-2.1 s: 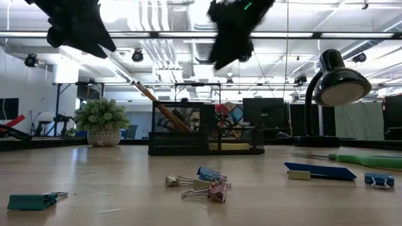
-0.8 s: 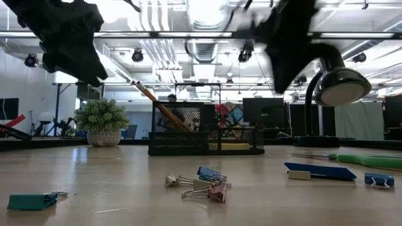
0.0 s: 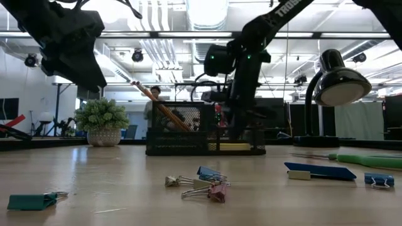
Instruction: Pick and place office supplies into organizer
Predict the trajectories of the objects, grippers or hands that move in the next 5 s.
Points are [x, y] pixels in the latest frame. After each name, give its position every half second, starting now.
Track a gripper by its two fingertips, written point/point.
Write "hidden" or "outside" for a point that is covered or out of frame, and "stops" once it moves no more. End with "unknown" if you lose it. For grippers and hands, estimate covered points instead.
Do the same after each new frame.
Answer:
green-handled scissors: [359, 161] [359, 161] [359, 161] [359, 161] [363, 160] [362, 160] [298, 24] hidden hidden hidden [182, 48]
robot's left gripper: [98, 91]/[105, 86] [97, 92]/[102, 87] [100, 90]/[102, 85] [98, 92]/[98, 86] [97, 92]/[98, 86] [98, 92]/[99, 86] [100, 90]/[101, 85] [102, 83]/[105, 77] [98, 77]/[101, 72] stops
robot's right gripper: [231, 142]/[231, 142] [271, 90]/[271, 90] [398, 94]/outside outside outside outside [300, 18]/[306, 24] outside outside outside [171, 7]/[169, 10]

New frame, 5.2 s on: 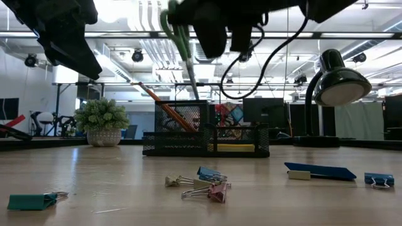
green-handled scissors: [182, 48] [190, 67] [183, 75] [178, 90] [174, 102] stops
robot's left gripper: [98, 77]/[100, 71] [97, 78]/[99, 72] [98, 75]/[101, 68] [99, 73]/[102, 65] [100, 72]/[103, 65] [107, 80]/[108, 73] [107, 89]/[106, 84] [106, 89]/[104, 84] [106, 90]/[104, 86] [106, 91]/[104, 88] [99, 101]/[96, 98]
robot's right gripper: [172, 19]/[170, 22] [178, 46]/[176, 51] [179, 43]/[174, 51] [183, 63]/[179, 71] [203, 63]/[201, 72] [274, 1]/[289, 19] outside outside/[397, 39] [361, 135]/[349, 131] [349, 171]/[338, 163] [332, 186]/[326, 178]

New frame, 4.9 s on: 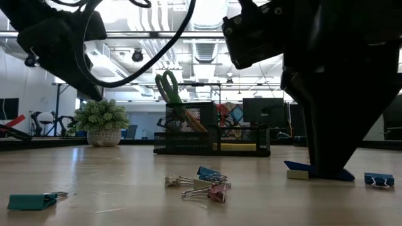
flat blue box cutter: [320, 171] [317, 166] [315, 169] [318, 171] [325, 168] [241, 109] [186, 97] [178, 116] [181, 129] [183, 143] [183, 145]
pale yellow binder clip: [298, 175] [300, 174] [299, 174] [306, 176] [312, 179] stops
robot's left gripper: [101, 99]/[98, 97] [100, 99]/[97, 97] [100, 99]/[97, 97] [100, 100]/[97, 97] [100, 100]/[97, 97] [100, 99]/[97, 97] [100, 98]/[98, 95] [87, 103]/[86, 102] [82, 89]/[83, 85] stops
robot's right gripper: [330, 184]/[323, 175] [315, 160]/[314, 158] [321, 152]/[315, 143] [332, 187]/[324, 173] [331, 180]/[328, 177] [249, 106]/[249, 106] [186, 97]/[186, 97] [180, 112]/[180, 112] [185, 123]/[185, 123] [185, 128]/[188, 126] [208, 82]/[213, 86]

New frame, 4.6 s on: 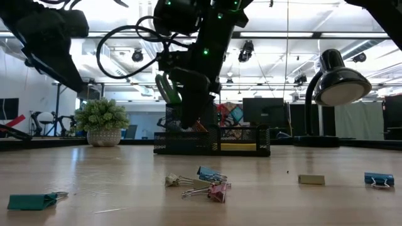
robot's left gripper: [81, 90]/[82, 86] [79, 90]/[80, 85] [77, 93]/[77, 87] [79, 95]/[78, 89] [78, 98]/[77, 93] [84, 99]/[85, 93] [83, 106]/[84, 101] [84, 104]/[85, 99] [86, 103]/[87, 97] [88, 102]/[89, 96] [88, 101]/[89, 94]
robot's right gripper: [185, 127]/[189, 125] [218, 75]/[222, 80] [294, 69]/[292, 79] outside/[383, 114] outside/[388, 155] outside/[369, 147] outside/[352, 163] outside/[358, 176] outside/[370, 184] outside/[381, 186] [247, 92]/[245, 92]

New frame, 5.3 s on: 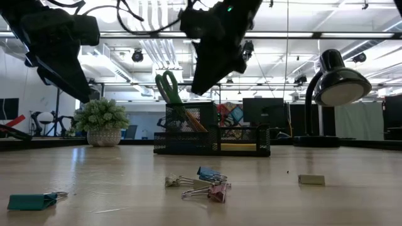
pale yellow binder clip: [312, 180] [312, 180] [312, 180] [312, 180] [312, 180] [312, 180] [312, 180] [313, 180] [310, 179] [305, 178] [302, 177]
robot's right gripper: [195, 92]/[198, 93] [191, 115]/[194, 115] [193, 119]/[196, 119] [194, 122]/[199, 122] [219, 102]/[224, 104] [285, 84]/[314, 96] [289, 122]/[347, 134] [294, 166]/[342, 175] [288, 162]/[325, 168] [284, 162]/[320, 168] [293, 179]/[331, 183]

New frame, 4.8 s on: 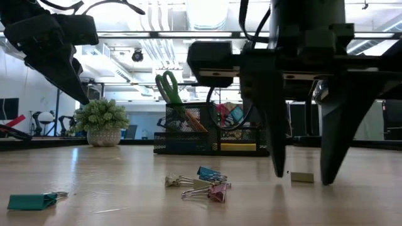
pale yellow binder clip: [302, 177] [311, 177] [316, 175] [239, 120] [188, 105] [194, 117] [200, 129] hidden hidden hidden hidden
robot's left gripper: [87, 103]/[84, 99] [87, 102]/[84, 99] [88, 102]/[84, 99] [88, 102]/[84, 98] [86, 103]/[84, 98] [77, 108]/[77, 105] [80, 107]/[80, 104] [80, 107]/[81, 103] [81, 107]/[81, 103] [79, 108]/[79, 104] [61, 113]/[51, 107]
robot's right gripper: [285, 177]/[326, 183] [299, 179]/[328, 182] [304, 178]/[321, 180] [249, 130]/[259, 132] [186, 103]/[192, 105] [200, 127]/[205, 128] [198, 128]/[203, 129] [190, 124]/[206, 126] [198, 78]/[217, 83] [246, 13]/[274, 50] [245, 108]/[275, 134]

